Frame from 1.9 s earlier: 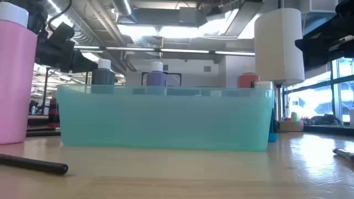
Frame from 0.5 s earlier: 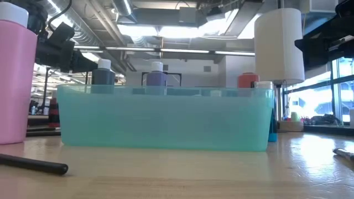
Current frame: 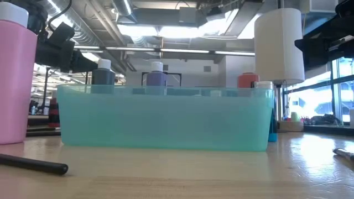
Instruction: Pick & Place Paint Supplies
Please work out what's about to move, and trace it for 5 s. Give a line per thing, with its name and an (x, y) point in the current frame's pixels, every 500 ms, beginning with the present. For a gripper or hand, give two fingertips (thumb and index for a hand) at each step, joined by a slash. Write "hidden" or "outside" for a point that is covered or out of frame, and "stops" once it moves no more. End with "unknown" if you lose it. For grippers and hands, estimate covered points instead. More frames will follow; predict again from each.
robot's left gripper: (103, 70)/(103, 70) (103, 70)/(103, 70) (103, 70)/(103, 70) (103, 70)/(103, 70) (103, 69)/(103, 69) (103, 69)/(103, 69) (104, 67)/(104, 67) (106, 52)/(105, 49) (104, 21)/(103, 12) (93, 31)/(96, 29) (73, 49)/(81, 47)
robot's right gripper: (330, 24)/(295, 43) (342, 13)/(300, 39) (343, 5)/(300, 28) outside/(304, 21) outside/(297, 14) (295, 17)/(281, 37) (294, 13)/(280, 35) (287, 21)/(277, 43) (285, 15)/(274, 41) (290, 11)/(275, 38) (291, 11)/(275, 37)

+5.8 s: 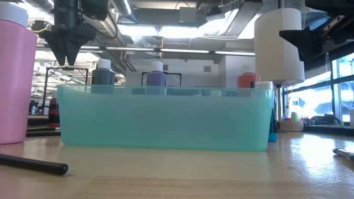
robot's left gripper: (62, 66)/(70, 67) (52, 78)/(61, 79) (55, 79)/(64, 80) (87, 64)/(93, 63) (103, 58)/(102, 60) (109, 85)/(102, 85) (107, 92)/(102, 91) (110, 92)/(105, 91) (110, 92)/(105, 91) (113, 92)/(108, 90) (110, 93)/(105, 91)
robot's right gripper: (304, 4)/(279, 34) (304, 4)/(279, 34) (304, 5)/(279, 34) (304, 5)/(279, 34) (298, 7)/(277, 36) (298, 6)/(277, 36) (298, 8)/(277, 37) (296, 9)/(277, 38) (295, 10)/(277, 39) (295, 10)/(277, 39) (294, 13)/(276, 41)

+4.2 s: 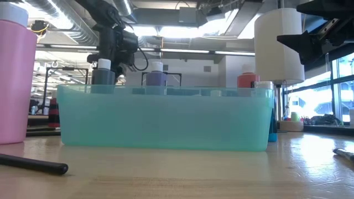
robot's left gripper: (112, 92)/(107, 90) (112, 92)/(108, 90) (110, 94)/(104, 91) (111, 94)/(106, 91) (113, 95)/(105, 93) (109, 108)/(99, 108) (110, 113)/(100, 113) (102, 127)/(92, 127) (100, 128)/(94, 129) (105, 121)/(102, 123) (109, 104)/(106, 106)
robot's right gripper: (295, 10)/(277, 39) (295, 12)/(277, 40) (294, 13)/(276, 41) (293, 14)/(276, 41) (293, 14)/(276, 41) (293, 14)/(276, 41) (293, 14)/(276, 41) (293, 14)/(276, 41) (293, 17)/(276, 43) stops

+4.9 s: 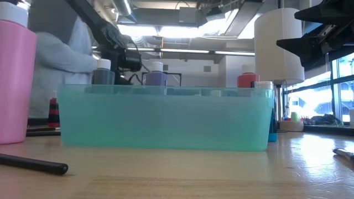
human hand: outside outside (89, 59)/(91, 64) (69, 52)/(70, 60) outside outside outside outside outside outside outside
robot's left gripper: (107, 109)/(104, 111) (126, 65)/(124, 68) outside outside outside outside outside outside stops
robot's right gripper: (293, 17)/(276, 43) (293, 18)/(276, 44) outside/(277, 24) outside outside outside outside outside outside outside outside

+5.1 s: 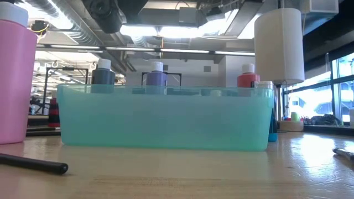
green paint bottle with white cap: hidden hidden hidden hidden hidden hidden (240, 18) (238, 37) (229, 64) (221, 82) (219, 88)
robot's right gripper: outside outside outside outside outside outside (261, 9)/(257, 20) (257, 27)/(253, 34) (246, 46)/(243, 52) (233, 68)/(231, 72) (231, 72)/(230, 77)

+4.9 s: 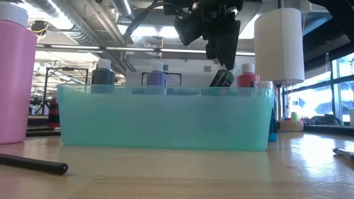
green paint bottle with white cap: (218, 86) (221, 93) (222, 102) (225, 104) (231, 104) (237, 106) (242, 108) (243, 109) (242, 109) (239, 109) (233, 108)
translucent teal plastic bin: (166, 118) (166, 118) (166, 118) (166, 118) (169, 118) (174, 118) (179, 118) stops
robot's right gripper: (231, 71)/(230, 75) (232, 72)/(231, 77) (235, 86)/(233, 90) (239, 83)/(238, 87) (239, 82)/(239, 87) (243, 83)/(244, 87) (253, 86)/(254, 91) (252, 87)/(253, 91) (252, 87)/(253, 91) (247, 88)/(248, 93) (226, 80)/(229, 87)

